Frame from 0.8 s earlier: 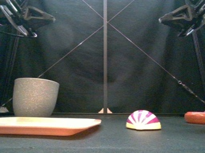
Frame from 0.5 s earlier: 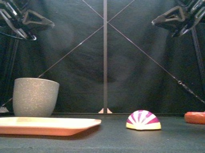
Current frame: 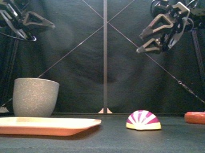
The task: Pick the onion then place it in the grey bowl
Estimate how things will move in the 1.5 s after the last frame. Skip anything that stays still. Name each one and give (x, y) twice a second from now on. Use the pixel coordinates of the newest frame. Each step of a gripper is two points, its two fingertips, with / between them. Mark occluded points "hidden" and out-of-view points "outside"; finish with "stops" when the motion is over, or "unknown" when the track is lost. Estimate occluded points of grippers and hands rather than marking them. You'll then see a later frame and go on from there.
robot's left gripper: (57, 25)/(56, 25) (57, 27)/(57, 27) (56, 30)/(56, 29) (55, 32)/(55, 32)
robot's right gripper: (142, 30)/(139, 47) (144, 73)/(139, 86) (147, 96)/(138, 105) (145, 106)/(135, 114)

